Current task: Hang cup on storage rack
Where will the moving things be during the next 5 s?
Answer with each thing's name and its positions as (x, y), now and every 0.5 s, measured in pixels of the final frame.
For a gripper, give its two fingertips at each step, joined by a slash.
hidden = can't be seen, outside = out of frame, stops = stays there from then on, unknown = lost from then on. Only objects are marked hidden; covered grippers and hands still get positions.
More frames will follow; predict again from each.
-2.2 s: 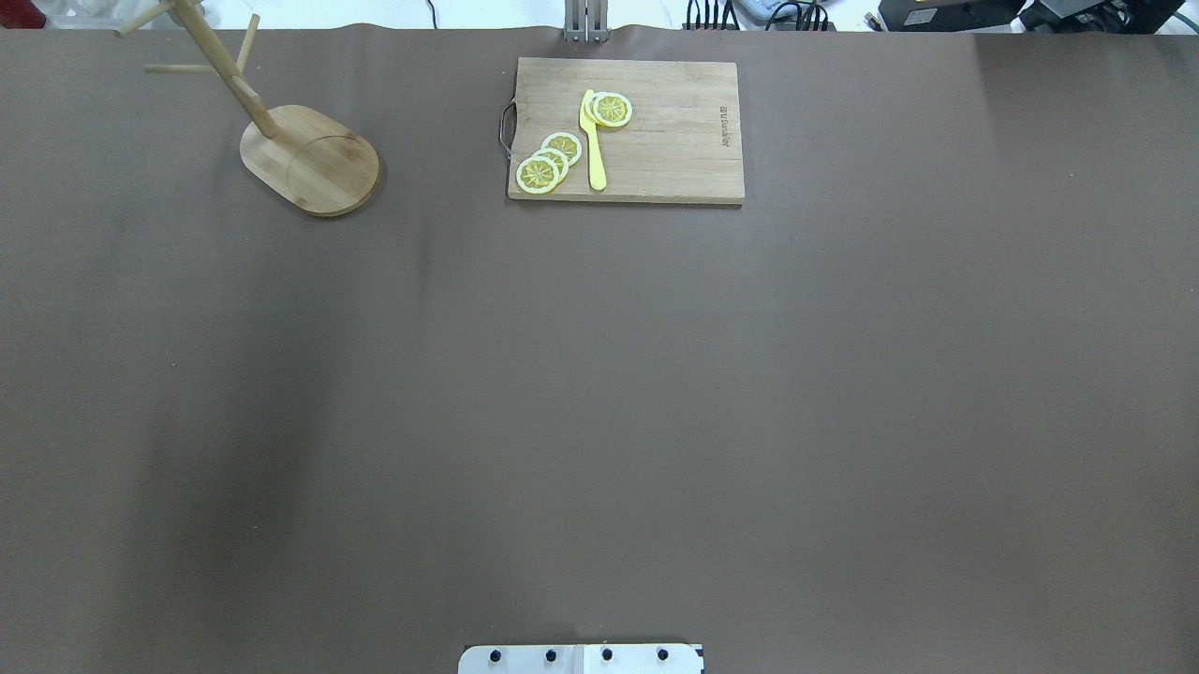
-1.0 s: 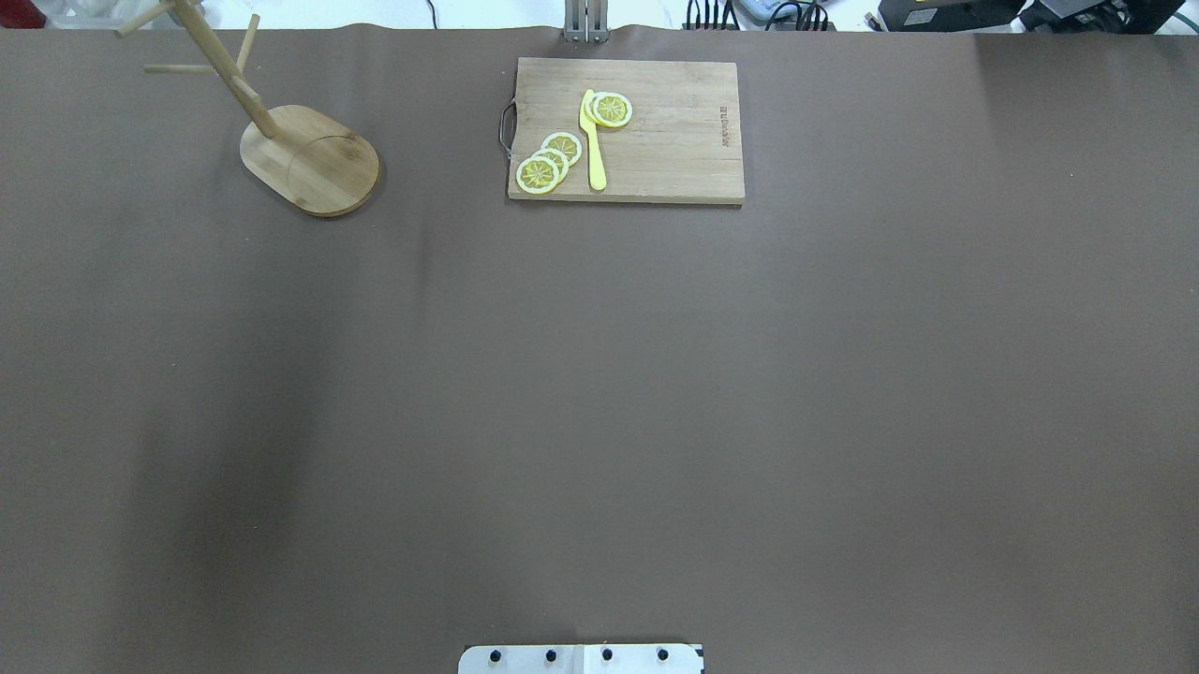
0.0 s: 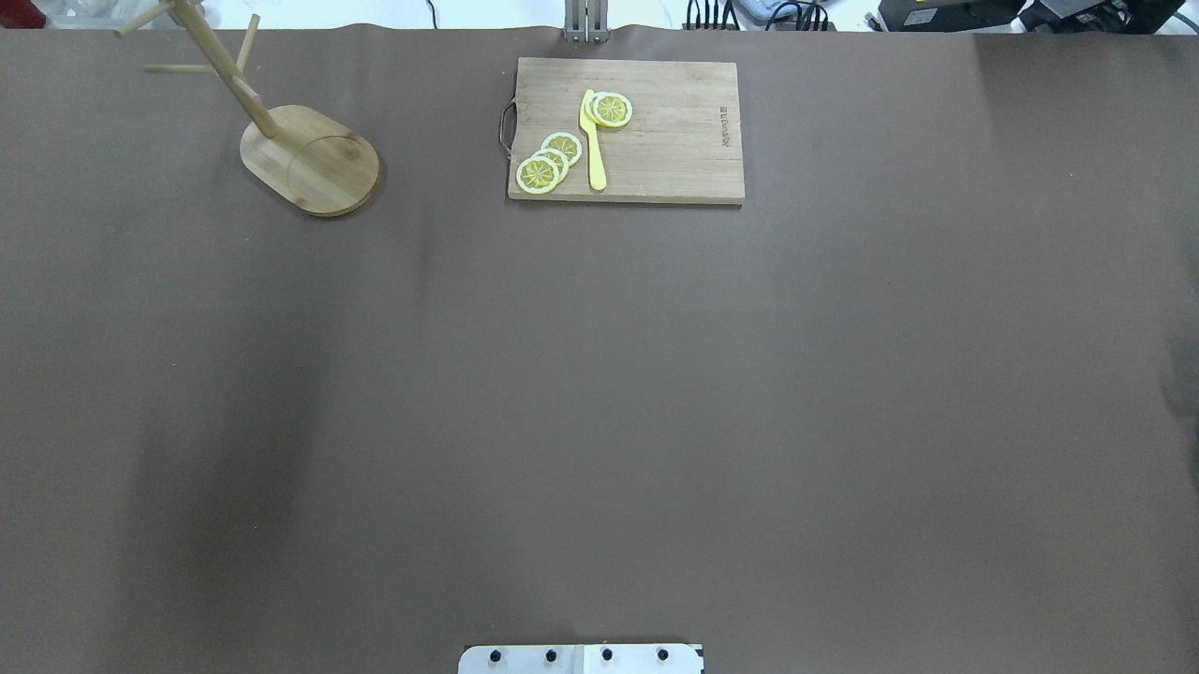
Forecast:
blue mug with yellow interior: hidden (1141, 309) (963, 267) (770, 270) (639, 289) (551, 286) (525, 294) stops
robot's right gripper: outside outside (1018, 267)/(1021, 269) (802, 280)/(805, 282) (651, 301)/(654, 303) (559, 296)/(561, 298) (544, 305)/(546, 307) (545, 308)/(547, 310) (529, 275)/(563, 313) (573, 230)/(631, 279) (700, 180)/(771, 216)

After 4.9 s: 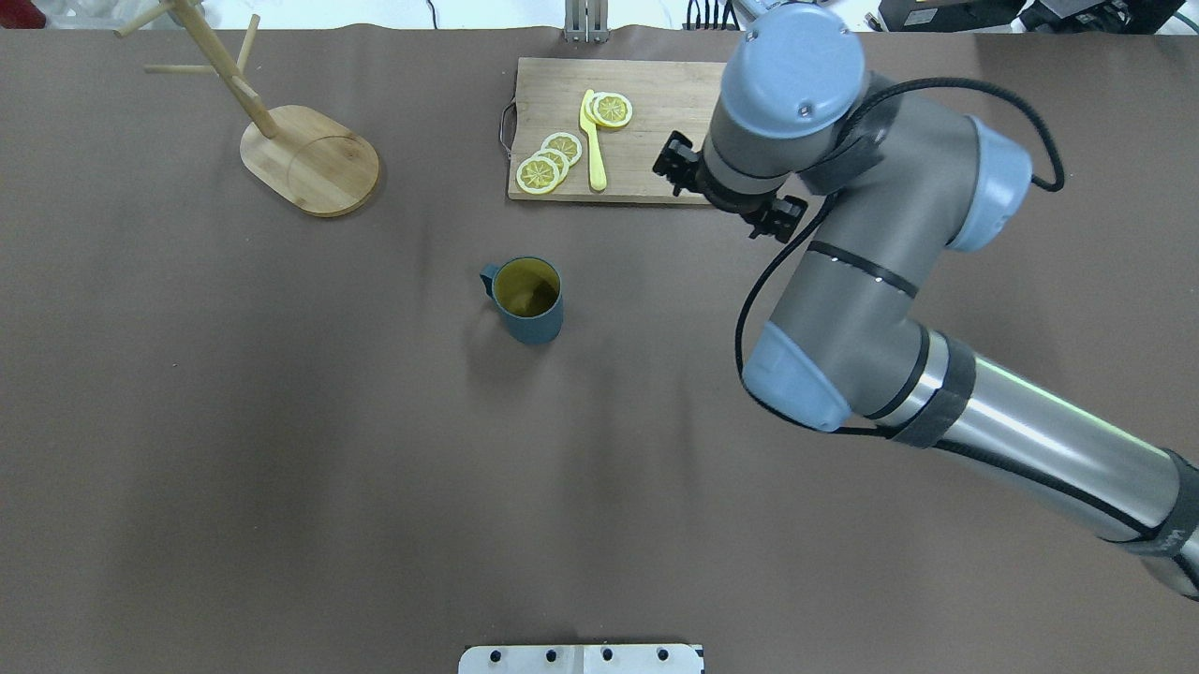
robot's left gripper: outside (99, 173)/(145, 199) (258, 198)/(307, 234) (337, 221)/(384, 261) (402, 244)/(445, 279) (442, 265)/(476, 292) (450, 272)/(481, 297) (464, 287)/(492, 310) (475, 289)/(495, 306) (479, 287)/(498, 302) (477, 280)/(496, 295)
robot's right gripper: (681, 188)/(751, 226) (881, 140)/(959, 159) (1170, 162)/outside outside outside stops

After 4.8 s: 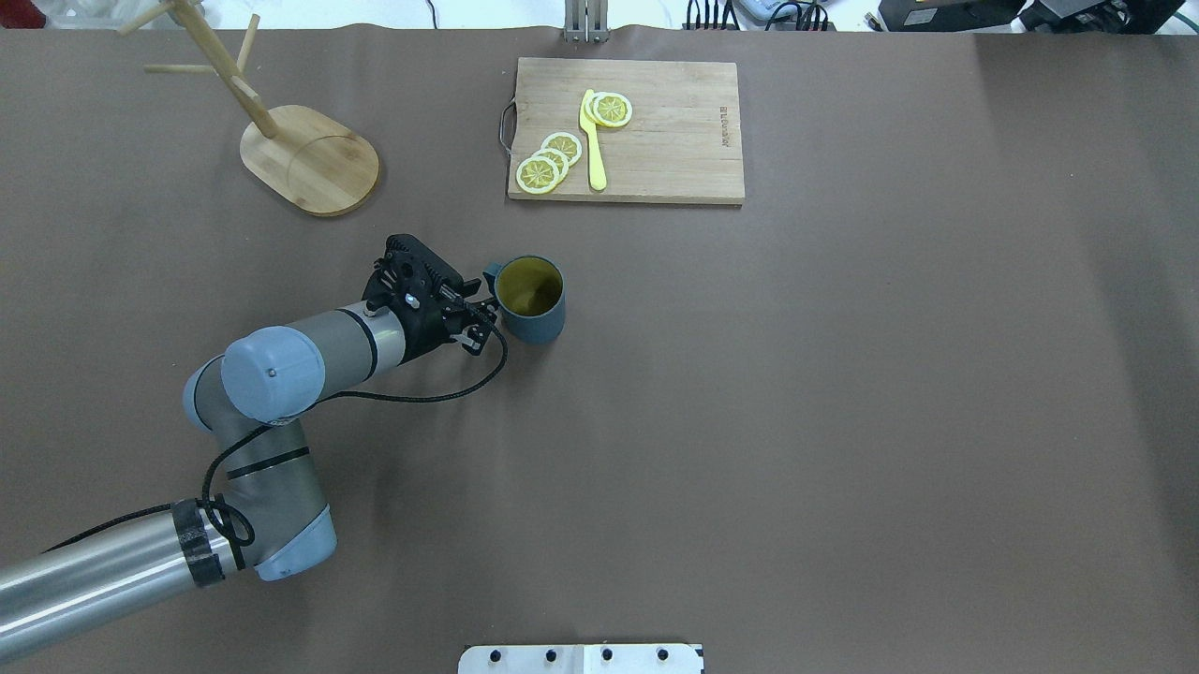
blue mug with yellow interior: (530, 300) (530, 300) (531, 298) (536, 298) (531, 298) (538, 282) (546, 253) (534, 203) (494, 138) (453, 74) (369, 24)
robot's left gripper: (480, 284)/(498, 299) (473, 276)/(491, 291) (483, 272)/(502, 287) (489, 273)/(505, 285) (493, 275)/(502, 282) (502, 270)/(505, 272) (513, 258)/(516, 259) (524, 248)/(526, 246) (521, 206)/(521, 202) (469, 120)/(468, 115) (405, 53)/(403, 48)

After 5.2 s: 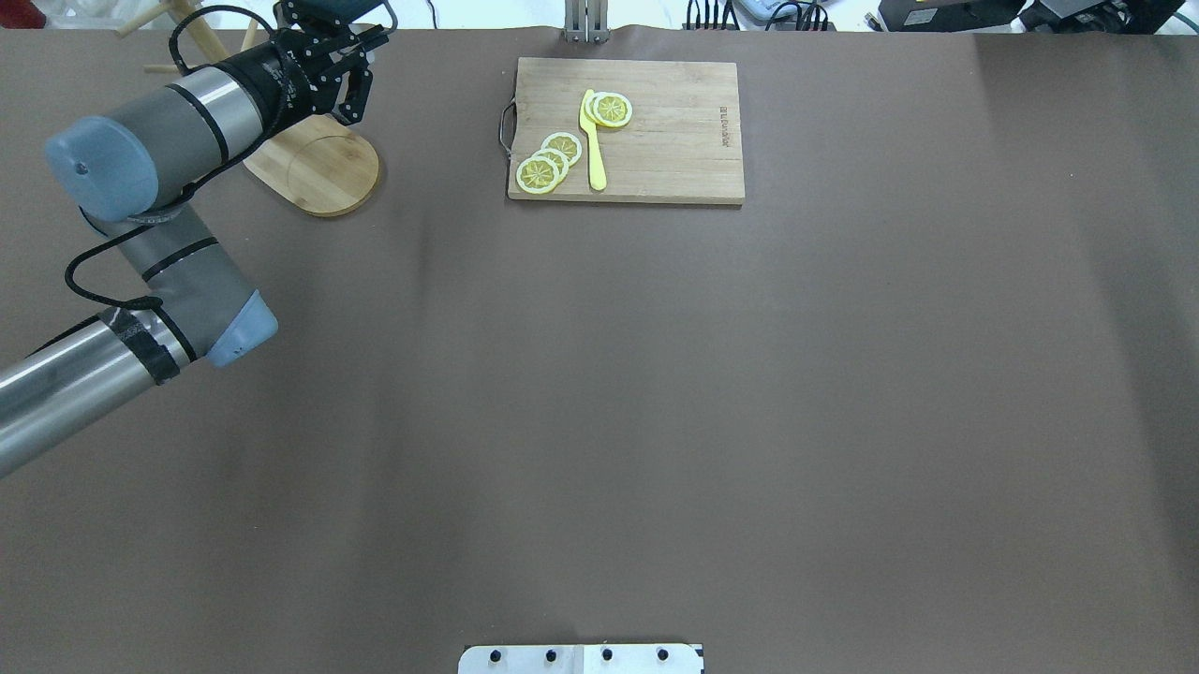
blue mug with yellow interior: (333, 4) (309, 0) (285, 0) (277, 0) (269, 1) (260, 4) (251, 6) (245, 8) stops
robot's left gripper: (381, 36)/(379, 32) (352, 23)/(349, 19) (337, 26)/(335, 22) (327, 32)/(325, 28) (312, 30)/(310, 26) (300, 42)/(298, 37) (294, 47)/(292, 43) (291, 52)/(289, 48) (291, 53)/(289, 49) (291, 55)/(289, 51) (298, 71)/(280, 36)

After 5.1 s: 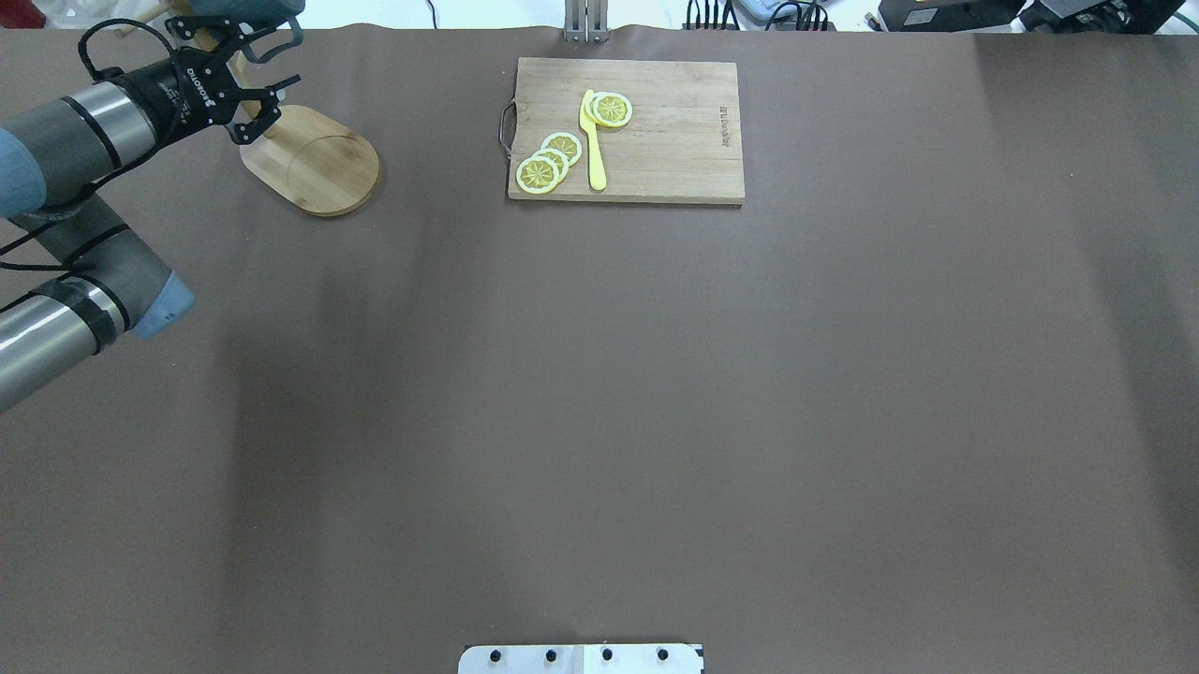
robot's left gripper: (299, 74)/(278, 34) (300, 94)/(261, 21) (288, 104)/(247, 29) (275, 112)/(231, 35) (254, 132)/(208, 50) (180, 167)/(140, 81) (72, 161)/(54, 91) (27, 146)/(32, 121) outside/(3, 143) outside outside

